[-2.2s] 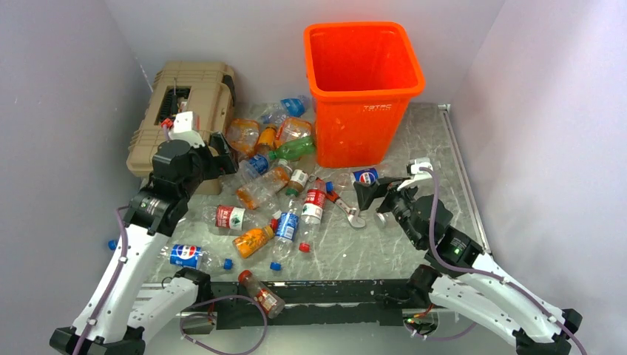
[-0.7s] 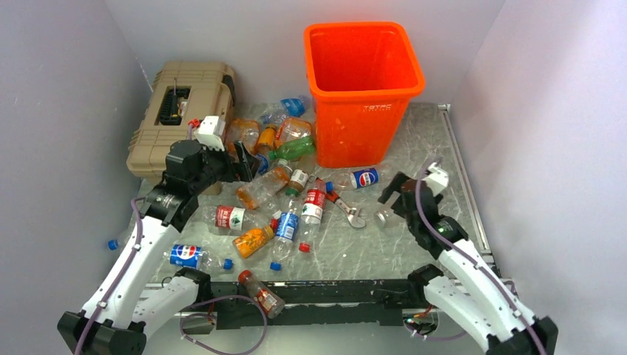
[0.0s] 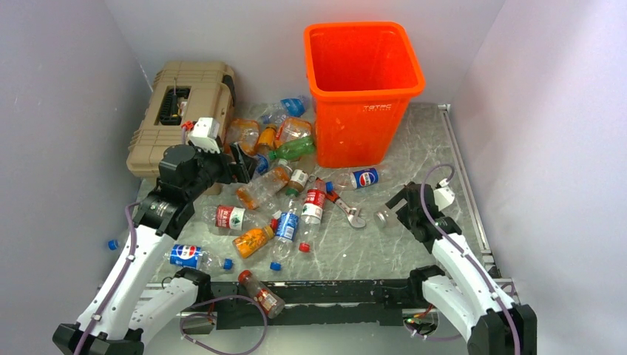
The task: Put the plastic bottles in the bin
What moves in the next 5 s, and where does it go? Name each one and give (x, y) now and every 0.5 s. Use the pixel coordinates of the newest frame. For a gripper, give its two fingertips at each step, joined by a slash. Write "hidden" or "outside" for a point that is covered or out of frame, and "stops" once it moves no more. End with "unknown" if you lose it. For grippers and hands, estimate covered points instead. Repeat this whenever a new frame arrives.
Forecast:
clear plastic jar: (396, 212) (401, 214) (401, 208) (351, 189) (308, 171) (298, 164) (290, 163) (286, 162) (290, 162) stops
robot's left gripper: (231, 157)/(258, 160) (230, 156)/(257, 159) (232, 157)/(259, 161) (265, 167)/(280, 182) (276, 172)/(285, 195) (277, 173)/(286, 196) (280, 176)/(288, 196) (283, 180)/(288, 195) stops
robot's right gripper: (393, 202)/(412, 223) (395, 202)/(410, 224) (391, 194)/(406, 209) (331, 198)/(344, 189) (293, 178)/(309, 165) (282, 170)/(295, 159) (273, 171)/(285, 160) (271, 170)/(284, 158) (275, 173)/(293, 159) (276, 164)/(289, 149) (276, 169)/(286, 157)

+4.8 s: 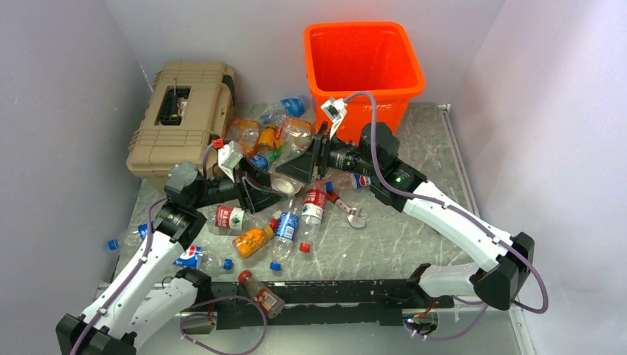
clear plastic jar: (293, 165) (294, 167) (296, 168) (356, 120) (380, 84) (375, 63) (364, 79) hidden hidden hidden hidden
robot's left gripper: (284, 183)/(287, 195) (284, 186)/(287, 198) (281, 180)/(288, 200) (273, 173)/(285, 195) (248, 159)/(272, 168) (241, 161)/(266, 170) (243, 162)/(268, 171) (244, 163)/(269, 173) (244, 163)/(268, 173) (240, 163)/(266, 170) (253, 169)/(277, 176)
robot's right gripper: (276, 168)/(286, 157) (278, 170)/(288, 160) (280, 168)/(291, 159) (320, 143)/(339, 132) (371, 36)/(403, 43) (360, 51)/(385, 57) (350, 58)/(374, 63) (349, 47)/(380, 53) (332, 88)/(365, 84) (355, 180)/(381, 182) (345, 208)/(369, 211)

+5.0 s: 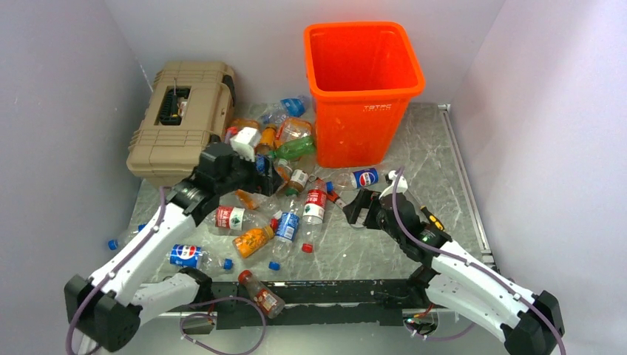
red-label water bottle with red cap: (312, 213) (312, 213) (312, 213) (312, 212) (303, 200) (269, 156) (277, 155) (279, 157) (280, 155) (286, 152) (363, 93)
robot's left gripper: (260, 173)/(284, 181) (303, 198)/(327, 211) (303, 201)/(327, 211) (306, 206)/(321, 212) (304, 188)/(320, 194) (266, 145)/(280, 157) (283, 151)/(290, 165) (283, 149)/(288, 164) (285, 148)/(290, 162) (284, 146)/(292, 169) (209, 117)/(241, 134)
robot's right gripper: (345, 207)/(369, 211) (352, 202)/(377, 207) (359, 204)/(383, 209) (360, 207)/(385, 212) (358, 206)/(384, 207) (326, 209)/(342, 199) (294, 218)/(305, 197) (280, 212)/(290, 192) (279, 208)/(282, 200) (280, 207)/(284, 199) (355, 142)/(366, 138)

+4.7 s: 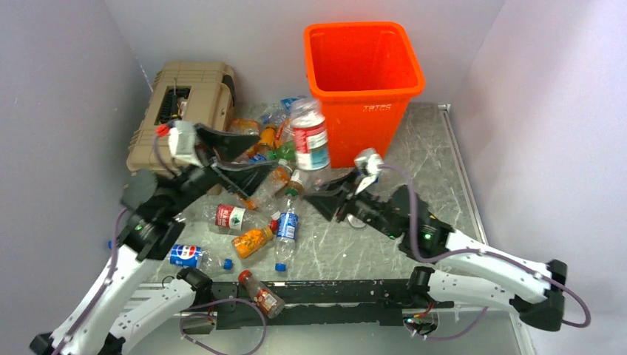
red-label water bottle with red cap: (312, 143) (411, 46) (387, 20) hidden hidden hidden hidden hidden hidden hidden hidden
robot's left gripper: (260, 136)/(276, 161) (224, 133)/(257, 139) (217, 148)/(249, 155) (223, 150)/(255, 158) (226, 151)/(257, 159) (227, 151)/(258, 159) (221, 151)/(253, 157) (250, 160)/(278, 170) (277, 203)/(300, 218) (276, 212)/(299, 225) (280, 209)/(302, 222)
robot's right gripper: (305, 192)/(312, 185) (374, 93)/(388, 92) (364, 59)/(376, 60) (352, 65)/(363, 67) (341, 64)/(369, 66) (347, 62)/(379, 63) (344, 136)/(367, 124) (343, 201)/(363, 201) stops

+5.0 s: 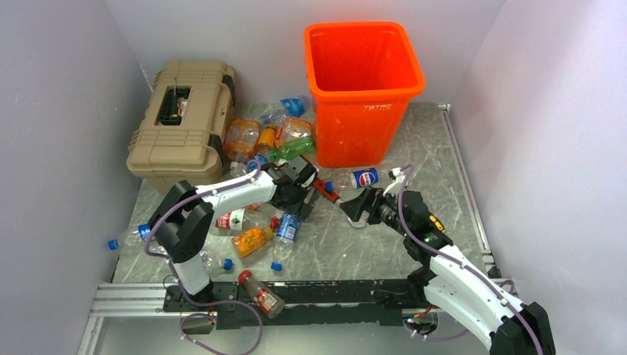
blue-label bottle with blue cap: (286, 232) (288, 231) (297, 191) (303, 170) (298, 168) (295, 165) (307, 149) (366, 81) (389, 16) (368, 22) hidden
robot's left gripper: (281, 209)/(303, 221) (288, 222)/(302, 230) (301, 178)/(313, 188) (310, 159)/(318, 167) (303, 153)/(307, 162) (305, 151)/(308, 160) (304, 153)/(311, 168) (226, 129)/(253, 148) (239, 160)/(270, 174) stops
robot's right gripper: (341, 204)/(361, 204) (342, 202)/(361, 202) (345, 190)/(360, 181) (321, 213)/(330, 192) (305, 217)/(317, 193) (301, 215)/(307, 202) (303, 209)/(308, 201) (360, 135)/(372, 131) (367, 53)/(380, 54) (346, 62)/(373, 65) (342, 47)/(375, 51)

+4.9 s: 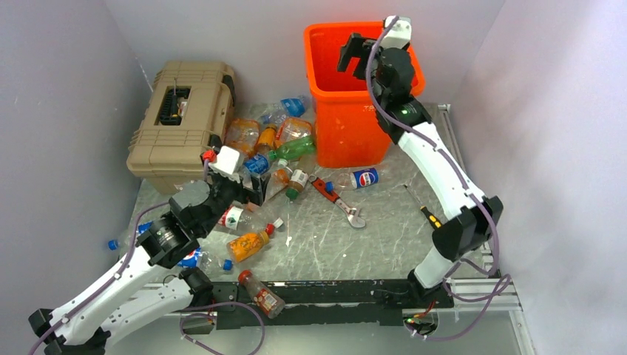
Pepsi bottle: (360, 178) (360, 178) (360, 178) (360, 178) (360, 178) (361, 178) (362, 178) (363, 177) (368, 170) (330, 169) (323, 169)
robot's left gripper: (238, 159)/(269, 173) (245, 163)/(275, 177) (263, 165)/(290, 181) (312, 179)/(325, 200) (329, 179)/(337, 199) (334, 172)/(342, 190) (334, 178)/(340, 192) (334, 181)/(338, 190) (332, 178)/(338, 190) (302, 195)/(310, 205) (304, 201)/(310, 210)
robot's right gripper: (341, 48)/(374, 52) (347, 124)/(376, 117) (347, 202)/(370, 199) (366, 200)/(387, 200) (371, 205)/(392, 205) (371, 206)/(392, 205) (371, 206)/(392, 205) (373, 205)/(394, 205) (380, 199)/(401, 192) (374, 197)/(392, 180) (335, 183)/(348, 165)

